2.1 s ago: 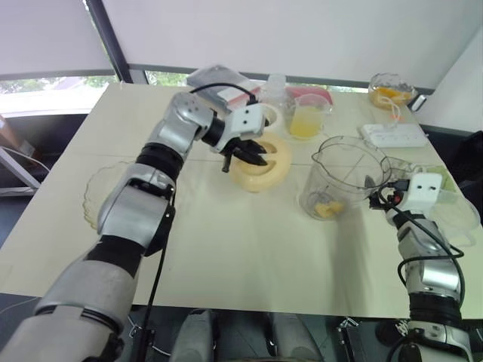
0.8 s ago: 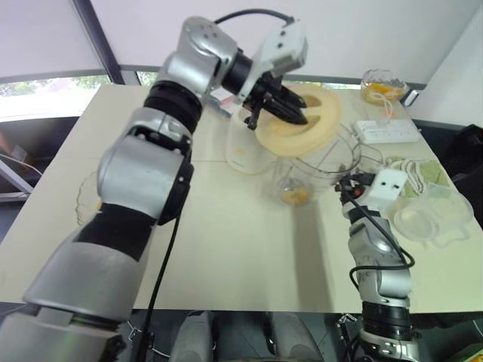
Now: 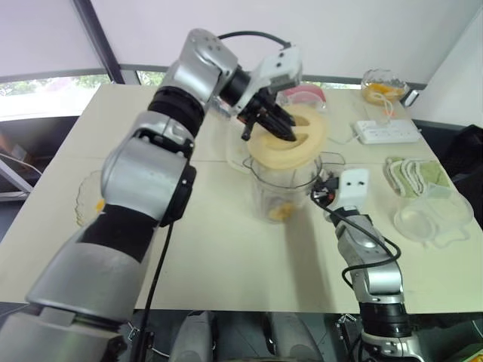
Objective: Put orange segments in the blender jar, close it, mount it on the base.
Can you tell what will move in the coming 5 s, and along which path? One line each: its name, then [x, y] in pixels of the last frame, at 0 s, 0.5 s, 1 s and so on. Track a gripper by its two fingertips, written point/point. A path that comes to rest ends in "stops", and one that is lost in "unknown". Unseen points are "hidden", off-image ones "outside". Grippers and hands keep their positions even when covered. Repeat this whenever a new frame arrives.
yellow blender lid: [288, 138] [300, 143] [280, 140] [266, 146] [273, 154] [269, 166] [266, 171] [267, 175] [275, 177] [279, 178] [274, 175]
clear blender jar: [286, 182] [269, 185] [269, 185] [267, 186] [271, 188] [269, 189] [268, 190] [269, 191] [275, 192] [278, 193] [275, 192]
left gripper: [296, 140]/[296, 126] [308, 147]/[309, 133] [288, 141]/[288, 127] [275, 148]/[275, 135] [283, 157]/[283, 143] [279, 168]/[279, 155] [276, 174]/[276, 161] [277, 177]/[278, 165] [285, 178]/[283, 165] [288, 177]/[286, 165] [284, 174]/[281, 162]
right gripper: [312, 168]/[321, 165] [297, 170]/[306, 167] [298, 168]/[307, 166] [297, 172]/[306, 169] [300, 176]/[309, 172] [299, 177]/[308, 174] [298, 177]/[307, 174] [299, 179]/[308, 176] [304, 182]/[313, 178] [306, 182]/[315, 178] [303, 179]/[312, 176]

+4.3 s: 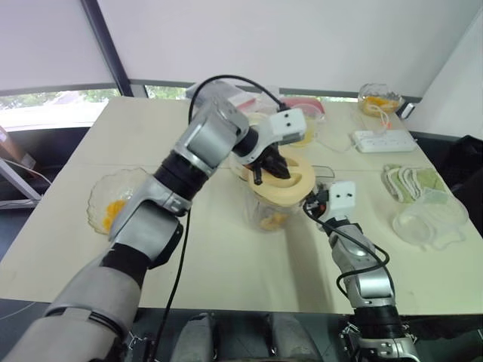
yellow blender lid: [281, 179] [276, 176] [271, 173] [267, 171] [265, 168] [263, 166] [264, 167] [276, 167] [310, 121] [352, 47] [315, 17]
clear blender jar: [280, 194] [276, 192] [272, 191] [270, 189] [269, 187] [268, 186] [269, 186] [279, 186] [308, 150] [343, 90] [307, 68]
left gripper: [290, 178]/[288, 166] [286, 175]/[283, 163] [282, 172]/[278, 161] [281, 165]/[272, 147] [283, 148]/[271, 128] [284, 122]/[266, 102] [248, 89]/[224, 77] [224, 134]/[200, 125] [233, 178]/[209, 167] [247, 195]/[224, 180] [254, 203]/[231, 190]
right gripper: [308, 183]/[317, 179] [304, 180]/[313, 177] [300, 177]/[309, 174] [298, 176]/[307, 173] [297, 174]/[306, 170] [297, 172]/[306, 168] [298, 173]/[307, 169] [310, 174]/[319, 170] [342, 139]/[352, 136] [383, 80]/[395, 76] [342, 59]/[353, 55]

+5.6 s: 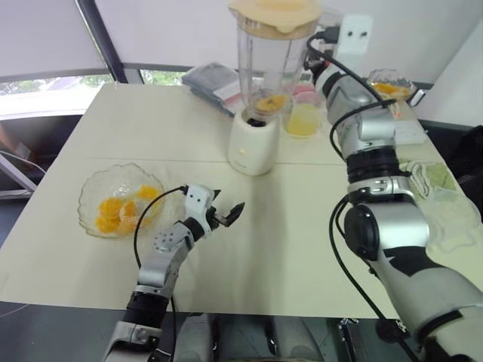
yellow blender lid: [275, 14] [265, 25] [262, 26] [263, 35] [263, 40] [262, 41] stops
clear blender jar: [273, 68] [263, 75] [261, 76] [263, 81] [263, 84] stops
left gripper: [245, 202]/[221, 190] [241, 205]/[217, 194] [239, 207]/[214, 195] [239, 208]/[214, 197] [240, 207]/[215, 196] [241, 207]/[216, 196] [243, 207]/[218, 196] [244, 207]/[219, 196] [244, 207]/[220, 196] [245, 207]/[220, 196] [235, 198]/[209, 187]
right gripper: [305, 57]/[315, 54] [293, 66]/[303, 63] [290, 68]/[300, 65] [292, 72]/[302, 69] [291, 77]/[301, 74] [290, 77]/[300, 74] [289, 78]/[300, 75] [287, 79]/[303, 75] [288, 83]/[315, 78] [302, 130]/[328, 124] [299, 176]/[326, 167]

